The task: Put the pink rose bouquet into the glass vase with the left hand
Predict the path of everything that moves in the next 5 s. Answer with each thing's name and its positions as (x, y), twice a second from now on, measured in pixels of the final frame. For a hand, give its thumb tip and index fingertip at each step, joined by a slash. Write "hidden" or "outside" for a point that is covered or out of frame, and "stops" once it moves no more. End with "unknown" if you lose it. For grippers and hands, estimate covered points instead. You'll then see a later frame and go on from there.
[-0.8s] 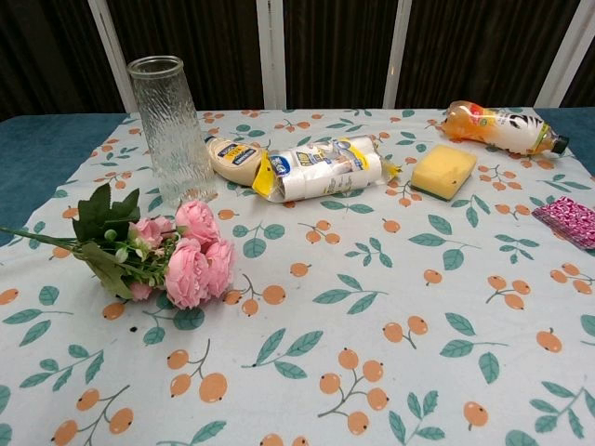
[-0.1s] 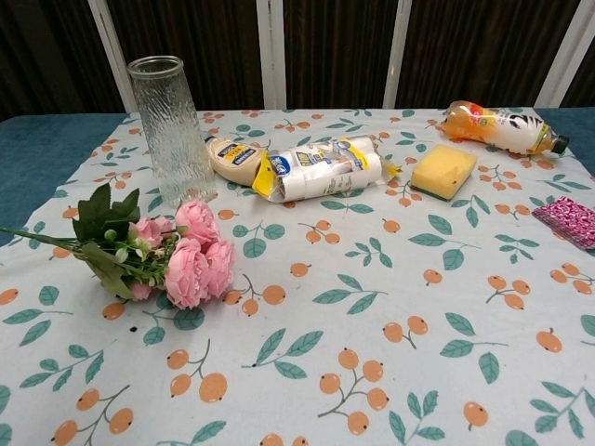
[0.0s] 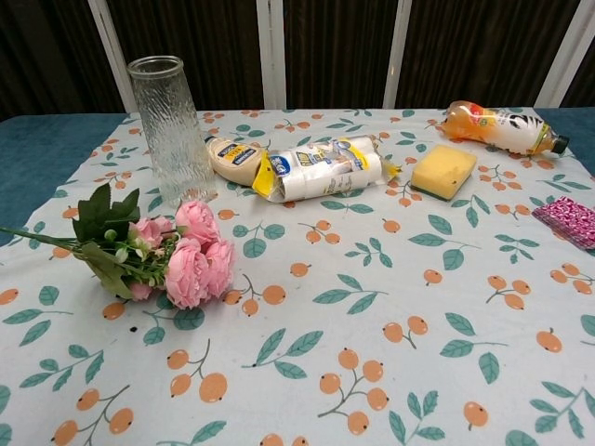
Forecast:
pink rose bouquet: (149, 251) (149, 251) (149, 251) (139, 246) (141, 224) (152, 126) (179, 28) (193, 7) (201, 4) (202, 3) (183, 17)
left robot hand: outside (0, 214)/(24, 151) (104, 269)/(131, 193) (147, 281)/(160, 217) (152, 257)/(158, 201) (158, 148)/(162, 85) outside outside outside outside outside

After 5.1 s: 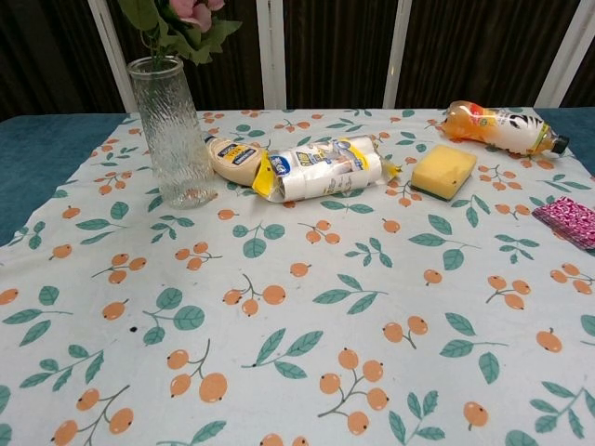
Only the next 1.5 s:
pink rose bouquet: (178, 20) (182, 29) (190, 34) (192, 34)

